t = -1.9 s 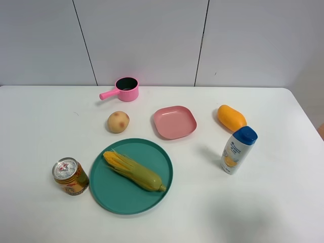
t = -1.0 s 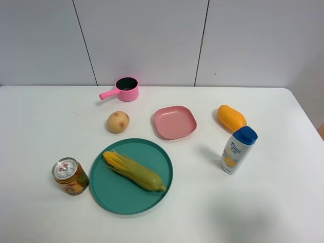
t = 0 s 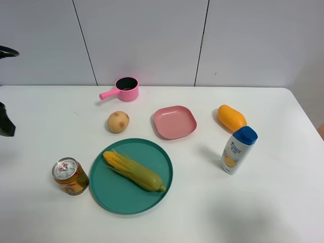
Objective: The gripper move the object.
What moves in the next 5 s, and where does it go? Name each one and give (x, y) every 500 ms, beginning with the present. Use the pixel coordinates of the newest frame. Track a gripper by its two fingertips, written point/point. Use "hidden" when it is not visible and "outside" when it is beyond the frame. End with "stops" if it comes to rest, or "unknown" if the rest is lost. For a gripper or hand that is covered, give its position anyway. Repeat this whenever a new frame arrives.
gold drink can: (71, 177) (71, 177) (71, 177) (71, 177) (71, 177) (71, 177) (71, 177) (66, 176) (70, 158) (111, 103) (138, 100)
black robot gripper: (13, 136)/(0, 134) (56, 143)/(41, 138) (67, 159)/(53, 155) (76, 166)/(62, 164) (82, 168)/(67, 169) (81, 171)/(66, 173) (81, 177)/(67, 179) (81, 183)/(67, 185) (86, 163)/(73, 165) (123, 107)/(113, 109) (151, 105)/(141, 107)

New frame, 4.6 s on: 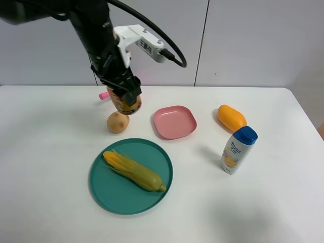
gold drink can: (124, 97) (144, 101) (164, 105) (172, 110) (172, 113) stops
black robot gripper: (137, 101)/(127, 104) (156, 107)/(146, 109) (175, 113)/(165, 114) (182, 119)/(172, 120) (182, 122)/(172, 123) (184, 122)/(172, 124) (179, 90)/(166, 89) (111, 24)/(93, 19) outside outside outside

